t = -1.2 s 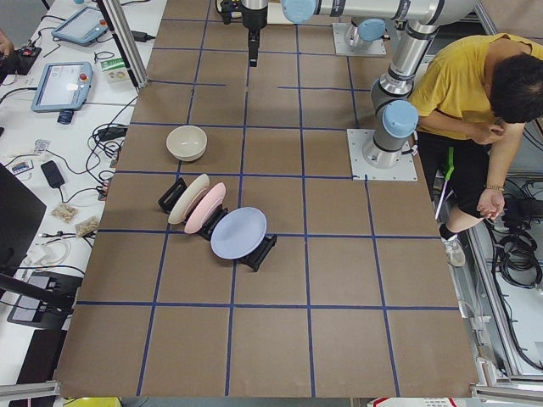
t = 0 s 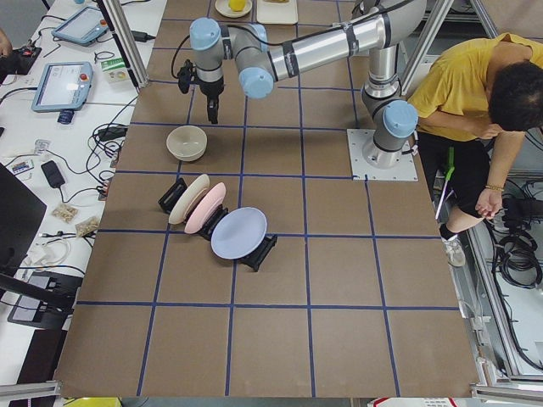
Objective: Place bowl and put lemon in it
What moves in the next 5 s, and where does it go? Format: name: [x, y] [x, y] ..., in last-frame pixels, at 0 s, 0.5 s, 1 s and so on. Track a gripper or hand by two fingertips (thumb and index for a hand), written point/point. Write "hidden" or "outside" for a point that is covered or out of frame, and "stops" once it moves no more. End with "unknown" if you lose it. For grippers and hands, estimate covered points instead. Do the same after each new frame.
cream bowl: [187, 142] [187, 142] [187, 142] [188, 141] [189, 140] [192, 131] [194, 121] [208, 92] [235, 70] [239, 74] [243, 76]
right gripper: [213, 124]/[214, 116] [201, 143]/[202, 135] [190, 162]/[191, 153] [188, 163]/[189, 156] [189, 159]/[189, 155] [192, 149]/[192, 145] [194, 137]/[194, 134] [208, 107]/[208, 104] [238, 84]/[238, 81] [241, 88]/[241, 84] [243, 90]/[243, 85]

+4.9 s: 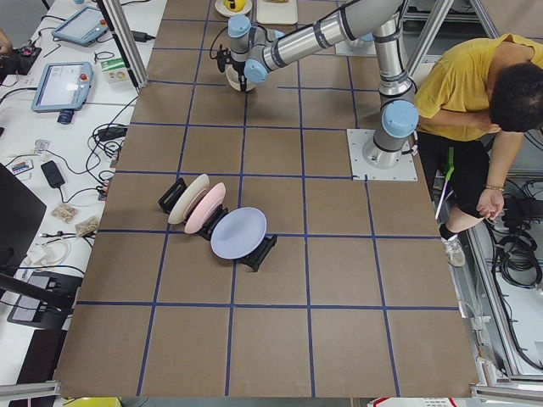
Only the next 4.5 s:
yellow lemon: [233, 3] [230, 13] [233, 36] [238, 58] [242, 71] [244, 75] stops
right gripper: [243, 92]/[243, 86] [242, 81]/[242, 75] [247, 71]/[247, 66] [250, 66]/[250, 61] stops
left gripper: [232, 7]/[232, 1] [230, 18]/[230, 11] [232, 40]/[232, 33] [236, 62]/[237, 54] [240, 76]/[240, 67] [241, 80]/[241, 71] [241, 73]/[241, 65] [240, 56]/[240, 48] outside outside
human hand on the left: [498, 125]/[499, 130] outside [495, 105]/[504, 113] [492, 110]/[499, 118] [480, 124]/[485, 136] [460, 145]/[462, 164] [450, 157]/[450, 178] [451, 158]/[449, 178] [452, 159]/[452, 178] [453, 159]/[459, 179]
human hand on the right: [499, 208]/[494, 216] [499, 208]/[494, 216] [499, 208]/[494, 216] [500, 207]/[495, 215] [488, 193]/[484, 203] [458, 164]/[457, 178] [445, 151]/[446, 166] [449, 153]/[449, 166] [449, 152]/[451, 165] [446, 149]/[451, 163]

